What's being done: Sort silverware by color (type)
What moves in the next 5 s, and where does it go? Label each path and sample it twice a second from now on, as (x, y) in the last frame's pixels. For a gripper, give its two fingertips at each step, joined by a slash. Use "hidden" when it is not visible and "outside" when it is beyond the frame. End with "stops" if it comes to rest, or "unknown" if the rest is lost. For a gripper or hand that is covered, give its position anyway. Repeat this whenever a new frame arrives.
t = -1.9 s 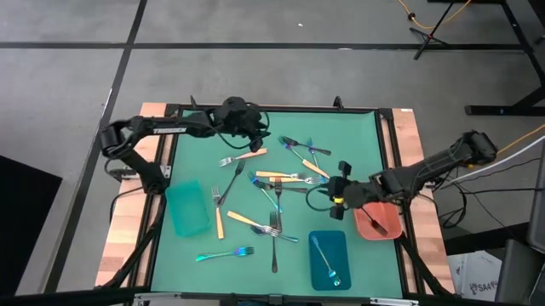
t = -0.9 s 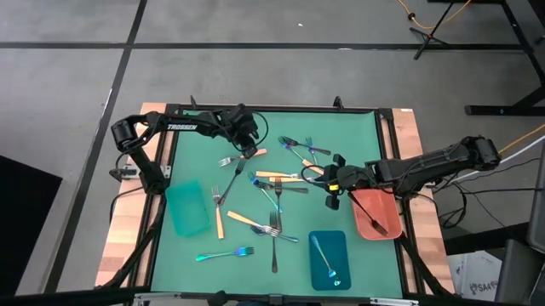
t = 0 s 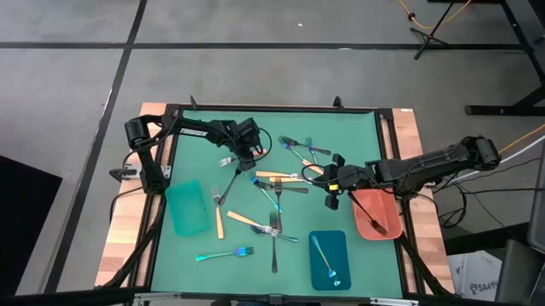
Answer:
wooden-handled fork: (244, 157) (244, 157) (243, 156) (243, 155) (246, 147) (232, 161) (215, 180) (198, 196) (190, 202) stops
robot's left gripper: (249, 151)/(252, 158) (249, 151)/(252, 158) (250, 153)/(252, 157) (251, 153)/(252, 155) (253, 143)/(254, 145) (239, 150)/(240, 152) (220, 174)/(222, 176) (202, 187)/(205, 188) (191, 189)/(195, 190) stops

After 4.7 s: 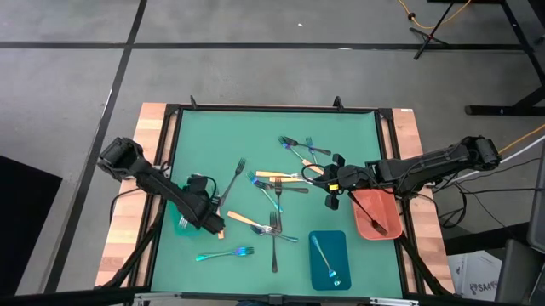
robot's left gripper: (191, 190)/(194, 191) (189, 193)/(192, 193) (187, 194)/(192, 195) (187, 194)/(193, 195) (187, 194)/(193, 196) (198, 191)/(204, 194) (213, 180)/(219, 184) (241, 173)/(245, 178) (264, 160)/(267, 166) (279, 161)/(281, 166) (279, 163)/(281, 168)
robot's right gripper: (314, 183)/(314, 181) (314, 183)/(314, 181) (314, 183)/(314, 181) (314, 183)/(314, 181) (314, 183)/(314, 181) (314, 183)/(314, 181) (314, 182)/(314, 179) (314, 176)/(315, 173) (315, 172)/(316, 170) (318, 169)/(320, 166) (324, 176)/(325, 174)

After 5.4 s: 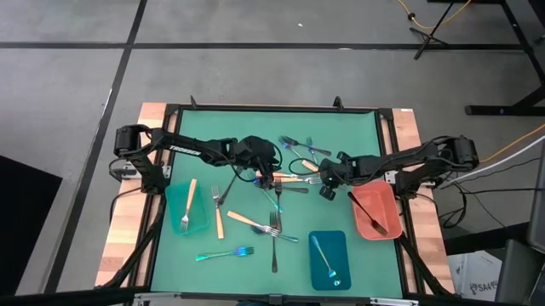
wooden-handled spoon: (324, 173) (324, 173) (324, 173) (324, 174) (323, 174) (323, 175) (322, 173) (314, 167) (305, 166) (296, 166) (297, 172)
robot's left gripper: (279, 163)/(281, 168) (279, 163)/(281, 168) (279, 163)/(281, 168) (279, 163)/(281, 168) (279, 163)/(281, 168) (279, 164)/(281, 169) (279, 164)/(281, 169) (279, 160)/(281, 166) (264, 155)/(265, 160) (251, 162)/(253, 167) (250, 165)/(252, 171)
robot's right gripper: (324, 178)/(326, 175) (325, 178)/(326, 175) (326, 176)/(328, 174) (328, 178)/(330, 175) (329, 179)/(330, 177) (330, 178)/(330, 178) (328, 176)/(328, 176) (322, 168)/(322, 168) (303, 165)/(303, 165) (298, 165)/(298, 165) (304, 174)/(304, 174)

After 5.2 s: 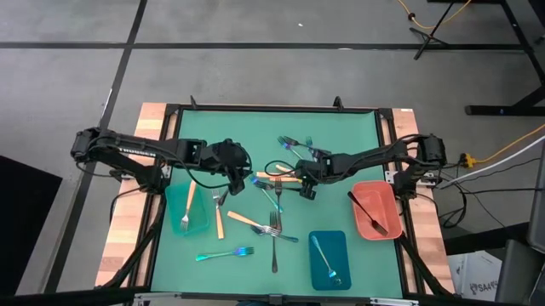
wooden-handled spoon: (299, 174) (299, 174) (299, 174) (299, 174) (299, 174) (299, 168) (292, 163) (280, 161) (271, 161) stops
robot's left gripper: (251, 166)/(252, 172) (250, 165)/(252, 171) (250, 165)/(252, 171) (250, 165)/(252, 171) (250, 165)/(252, 171) (250, 165)/(252, 171) (254, 164)/(256, 170) (255, 163)/(257, 169) (265, 159)/(266, 165) (267, 162)/(268, 169) (269, 161)/(270, 168)
robot's right gripper: (305, 176)/(305, 176) (305, 176)/(305, 176) (305, 177)/(306, 176) (306, 176)/(306, 174) (306, 174)/(306, 174) (306, 168)/(306, 168) (296, 156)/(296, 156) (274, 157)/(274, 157) (268, 163)/(268, 163) stops

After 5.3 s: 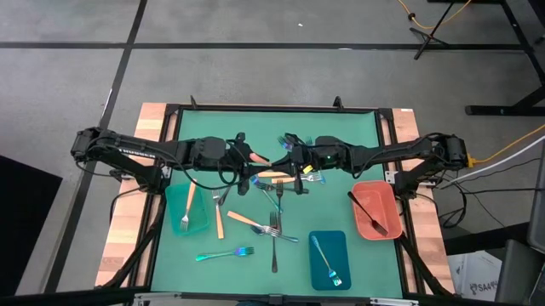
wooden-handled spoon: (272, 166) (271, 165) (271, 164) (257, 169) (227, 188) (200, 199) (188, 203) (186, 206) stops
robot's left gripper: (269, 161)/(270, 167) (269, 161)/(270, 163) (269, 161)/(270, 163) (259, 166)/(260, 167) (229, 190)/(229, 191) (191, 197)/(193, 198) (185, 203)/(187, 204) (186, 207)/(188, 208) (187, 206)/(189, 207) (186, 204)/(191, 206) (193, 203)/(198, 205)
robot's right gripper: (269, 167)/(269, 167) (269, 167)/(269, 167) (269, 168)/(269, 166) (277, 178)/(277, 173) (284, 182)/(284, 176) stops

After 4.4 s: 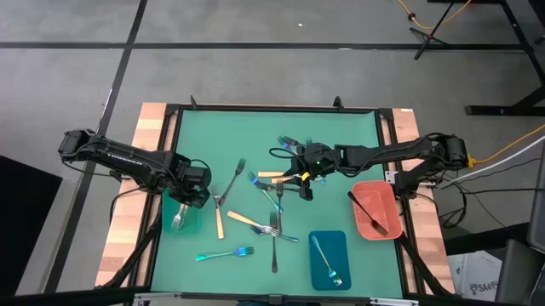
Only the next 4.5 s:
robot's left gripper: (186, 204)/(191, 206) (190, 204)/(196, 206) (205, 194)/(210, 196) (216, 173)/(221, 176) (225, 174)/(230, 177) (226, 180)/(230, 184) (229, 182)/(233, 186) (230, 184)/(233, 186) (233, 185)/(234, 186) (235, 185)/(235, 186)

